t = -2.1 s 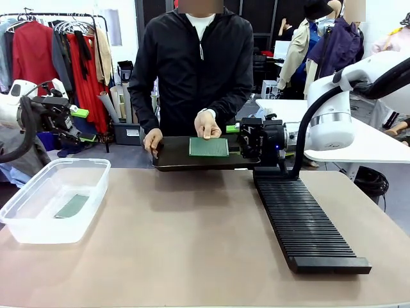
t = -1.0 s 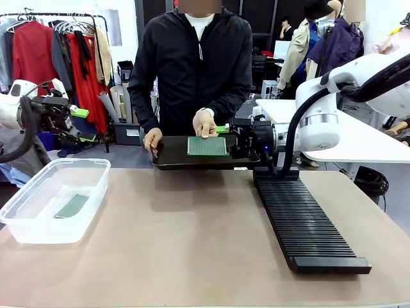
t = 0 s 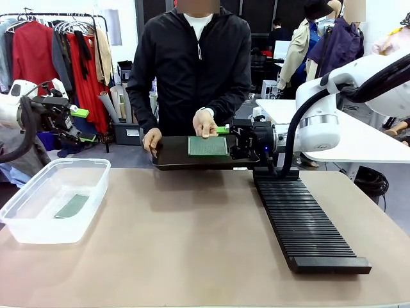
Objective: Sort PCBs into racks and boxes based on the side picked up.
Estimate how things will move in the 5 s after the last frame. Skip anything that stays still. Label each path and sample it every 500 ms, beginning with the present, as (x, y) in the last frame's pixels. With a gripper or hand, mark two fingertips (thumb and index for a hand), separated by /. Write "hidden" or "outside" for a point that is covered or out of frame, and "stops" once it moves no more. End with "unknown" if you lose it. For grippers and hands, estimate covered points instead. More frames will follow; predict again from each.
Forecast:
green circuit board: (208, 146) (207, 144) (206, 143) (205, 141) (205, 142) (205, 142) (205, 142) (205, 142) (205, 142) (213, 138) (235, 142)
dark brown tray: (204, 152) (204, 152) (204, 152) (204, 152) (204, 152) (204, 153) (204, 154) (203, 155) (199, 153) (193, 152) (195, 151)
hand on the left: (152, 148)/(156, 157) (152, 148)/(156, 157) (152, 148)/(156, 157) (152, 148)/(156, 157) (152, 148)/(157, 157) (152, 148)/(156, 157) (151, 150)/(154, 159) (149, 152)/(153, 161) (146, 150)/(150, 156) (144, 148)/(147, 154) (147, 146)/(150, 154)
hand on the right: (206, 137)/(199, 137) (205, 136)/(199, 136) (204, 134)/(198, 134) (204, 133)/(197, 133) (203, 134)/(197, 134) (203, 134)/(197, 134) (212, 134)/(210, 136) (236, 133)/(242, 141) (242, 136)/(242, 148) (241, 142)/(239, 153) (242, 141)/(241, 153)
robot's right gripper: (218, 151)/(216, 131) (215, 147)/(214, 131) (212, 144)/(211, 135) (210, 141)/(210, 140) (210, 142)/(210, 141) (210, 142)/(210, 141) (210, 142)/(210, 141) (210, 142)/(210, 141) (210, 142)/(210, 141) (221, 136)/(221, 136) (242, 138)/(242, 138)

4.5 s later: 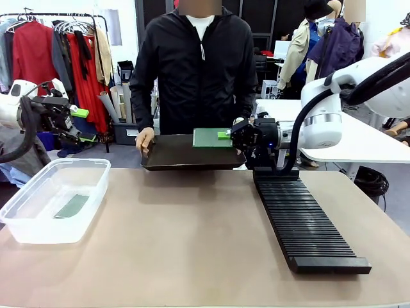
green circuit board: (213, 138) (235, 142) (255, 145) (272, 148) (277, 149) (279, 150) (279, 152) (281, 156) (287, 162) (289, 171) (289, 179)
robot's right gripper: (221, 136)/(221, 136) (242, 138)/(242, 138) (262, 146)/(263, 146) (280, 147)/(280, 147) (285, 149)/(286, 149) (285, 149)/(285, 149) (284, 151)/(284, 151) (287, 154)/(287, 154) (293, 163)/(294, 163) (294, 171)/(294, 171) (295, 178)/(295, 178)

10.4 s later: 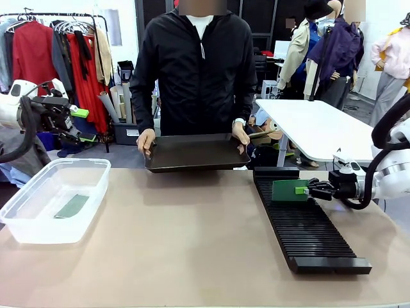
robot's right gripper: (295, 190)/(295, 190) (295, 190)/(297, 192) (295, 186)/(302, 193) (298, 182)/(307, 190) (298, 183)/(307, 191) (298, 183)/(307, 191) (298, 183)/(307, 191) (299, 180)/(307, 187) (301, 163)/(309, 169) (300, 154)/(309, 155) (307, 144)/(318, 133)

